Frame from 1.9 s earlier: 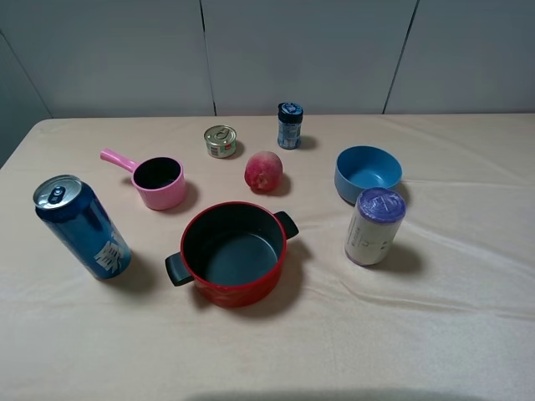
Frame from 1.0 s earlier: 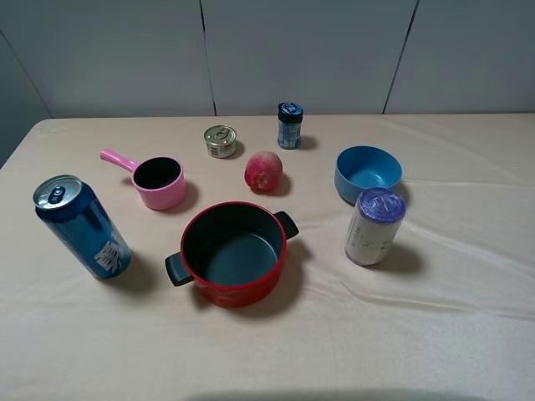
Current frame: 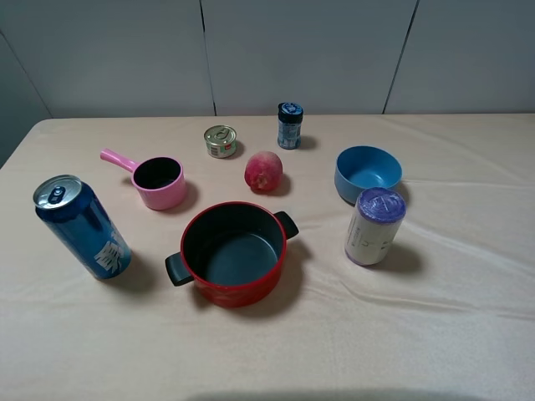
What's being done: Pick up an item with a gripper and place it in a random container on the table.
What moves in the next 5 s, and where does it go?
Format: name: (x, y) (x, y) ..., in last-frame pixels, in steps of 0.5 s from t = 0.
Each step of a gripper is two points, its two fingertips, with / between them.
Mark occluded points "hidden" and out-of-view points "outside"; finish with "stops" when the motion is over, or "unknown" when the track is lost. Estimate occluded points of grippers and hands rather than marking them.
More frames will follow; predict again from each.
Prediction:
black robot gripper: outside outside outside outside outside (16, 231)/(13, 217) (40, 218)/(36, 204) (69, 219)/(59, 200) (88, 223)/(74, 200) (94, 229)/(80, 204) (96, 233)/(82, 206)

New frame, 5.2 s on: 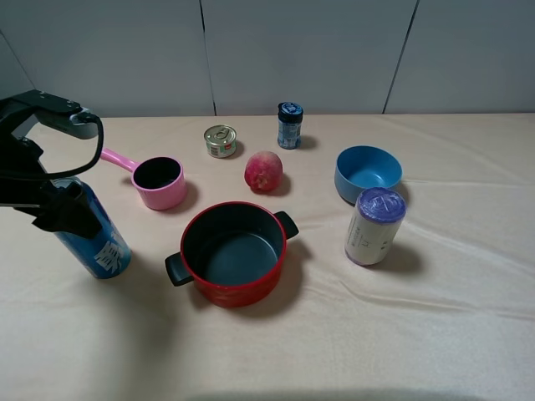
tall blue drink can: (83, 227) (83, 227) (83, 227) (83, 227) (79, 221) (72, 207) (65, 167) (69, 138) (105, 147) (169, 145) (221, 136)
black robot gripper: (96, 233)/(82, 206) (88, 229)/(79, 210) (88, 229)/(79, 210) (87, 229)/(79, 210) (82, 219)/(72, 202) (72, 198)/(59, 186) (66, 154)/(47, 147) (71, 123)/(49, 119) (108, 134)/(85, 127) (176, 130)/(153, 125) (230, 122)/(208, 116)

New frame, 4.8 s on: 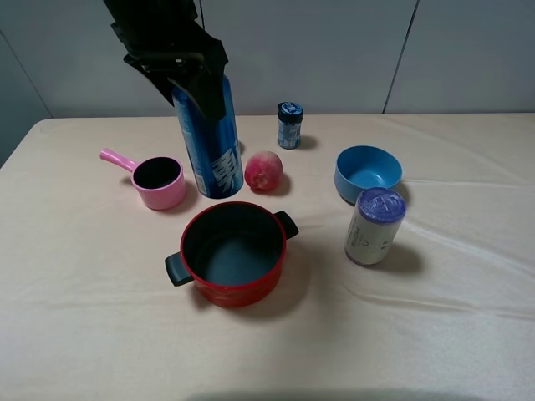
tall blue drink can: (208, 134) (235, 137) (252, 130) (288, 134) (322, 124) (324, 127) (324, 128) (326, 126) (342, 108) (366, 120) (373, 121)
black robot gripper: (217, 119)/(194, 115) (245, 124)/(224, 118) (264, 115)/(242, 111) (300, 122)/(276, 115) (336, 113)/(312, 106) (339, 116)/(314, 108) (340, 117)/(314, 110) (342, 115)/(317, 108) (360, 96)/(333, 90) (387, 106)/(360, 99) (395, 112)/(373, 100)

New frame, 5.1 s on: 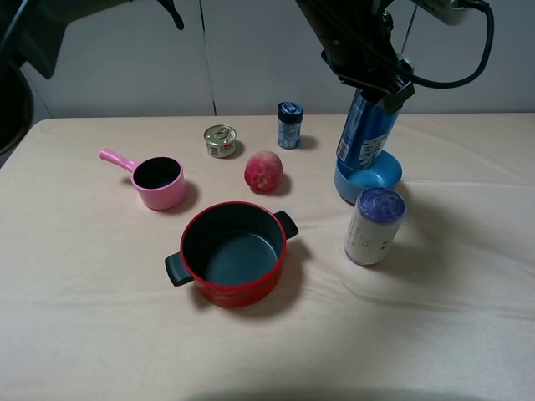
tall blue drink can: (371, 119) (373, 119) (382, 125) (380, 140) (380, 143) (380, 143) (376, 145) stops
black robot gripper: (392, 112)/(373, 98) (394, 113)/(374, 99) (401, 121)/(382, 106) (398, 138)/(380, 121) (399, 141)/(380, 124) (399, 141)/(380, 124) (410, 132)/(379, 109) (412, 136)/(377, 108) (414, 122)/(383, 98) (378, 105)/(360, 83) (317, 99)/(306, 78)

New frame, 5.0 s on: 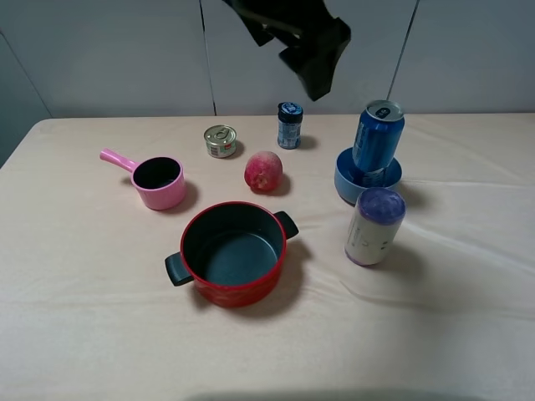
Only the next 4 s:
black robot gripper: (317, 99)/(306, 78) (196, 146)/(190, 124) (75, 250)/(66, 226) (28, 343)/(31, 327) (17, 372)/(22, 357) (15, 353)/(20, 337) outside outside outside

